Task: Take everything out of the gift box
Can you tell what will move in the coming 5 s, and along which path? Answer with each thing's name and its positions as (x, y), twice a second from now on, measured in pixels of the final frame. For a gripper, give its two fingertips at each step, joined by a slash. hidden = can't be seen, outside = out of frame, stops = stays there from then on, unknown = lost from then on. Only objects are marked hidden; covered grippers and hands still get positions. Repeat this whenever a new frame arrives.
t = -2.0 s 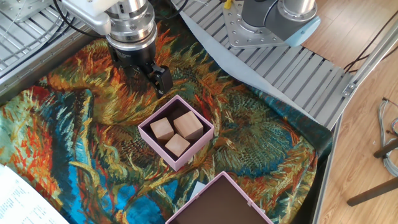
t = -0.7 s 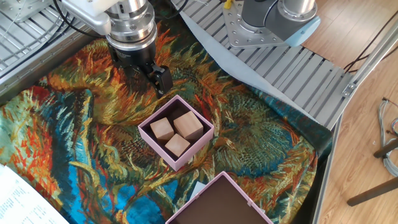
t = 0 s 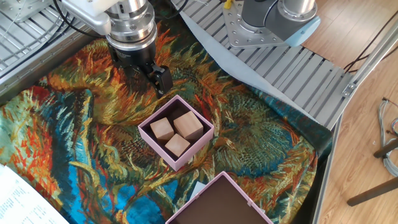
gripper: (159, 94)/(132, 76) (159, 94)/(132, 76) (159, 94)/(132, 76) (159, 94)/(132, 76) (144, 94)/(143, 93) (146, 100)/(146, 100) (153, 109)/(151, 107) (161, 116)/(159, 114) (166, 120)/(166, 119) (167, 124)/(167, 123) (164, 130)/(159, 124)

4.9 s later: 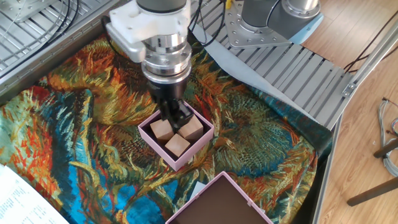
gripper: (179, 130)/(165, 116) (190, 125)/(174, 111) (192, 125)/(175, 112) (194, 120)/(176, 107) (193, 120)/(174, 108) (194, 121)/(172, 106) (195, 125)/(175, 109) (195, 134)/(176, 117) stops

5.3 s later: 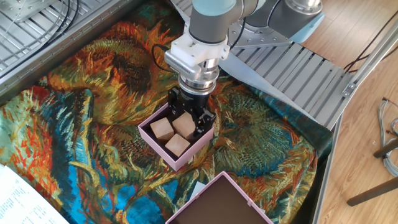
large wooden block: (187, 127) (189, 118) (185, 96) (180, 78) (178, 70) (180, 71) (180, 72) (172, 69) (165, 72) (160, 80) (155, 87)
gripper: (194, 134)/(181, 124) (196, 124)/(186, 116) (192, 98)/(181, 91) (186, 80)/(174, 74) (182, 73)/(171, 68) (187, 75)/(175, 70) (186, 77)/(176, 71) (176, 73)/(166, 68) (165, 75)/(154, 70) (159, 84)/(148, 79) (160, 92)/(147, 87)

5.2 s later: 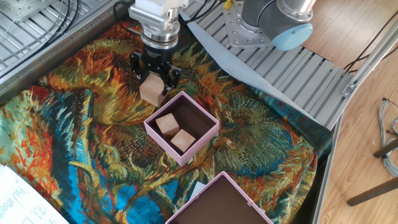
large wooden block: (154, 90) (154, 93) (154, 96) (155, 99) stops
gripper: (161, 94)/(147, 89) (161, 98)/(147, 93) (164, 100)/(146, 94) (168, 102)/(145, 95) (169, 97)/(148, 91) (173, 93)/(152, 88) (180, 103)/(157, 100) (183, 109)/(159, 109) (181, 109)/(159, 110) (179, 108)/(159, 104) (177, 112)/(157, 105)

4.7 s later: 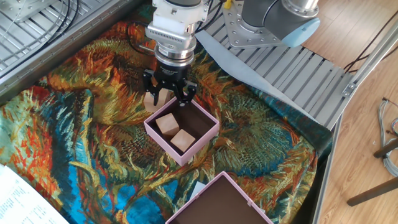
small wooden block: (168, 126) (168, 126) (168, 126) (168, 126) (168, 126) (168, 126) (168, 126) (167, 126) (165, 128) (168, 125) (169, 114)
gripper: (178, 110)/(157, 104) (175, 114)/(155, 106) (177, 115)/(155, 106) (179, 113)/(156, 108) (181, 114)/(157, 114) (183, 109)/(160, 112) (183, 114)/(160, 118) (178, 124)/(155, 129) (174, 127)/(152, 133) (176, 127)/(165, 130) (173, 109)/(164, 111)

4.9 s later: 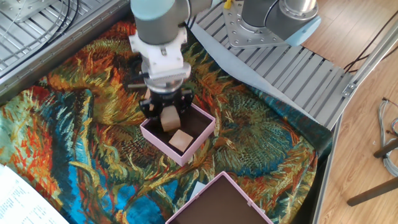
large wooden block: (156, 99) (150, 93) stops
small wooden block: (170, 119) (167, 96) (177, 87) (187, 93) (191, 116) (194, 134) (194, 148) (193, 152) (192, 156) (190, 157) (189, 159)
small wooden block: (181, 142) (172, 135) stops
pink gift box: (178, 129) (170, 121) stops
gripper: (175, 120)/(165, 122) (168, 96)/(159, 98) (181, 86)/(173, 87) (194, 94)/(185, 93) (197, 116)/(188, 113) (202, 136)/(193, 134) (199, 153)/(191, 150) (196, 157)/(188, 155) (200, 160)/(188, 156) (199, 161)/(186, 156) (198, 163)/(185, 158)

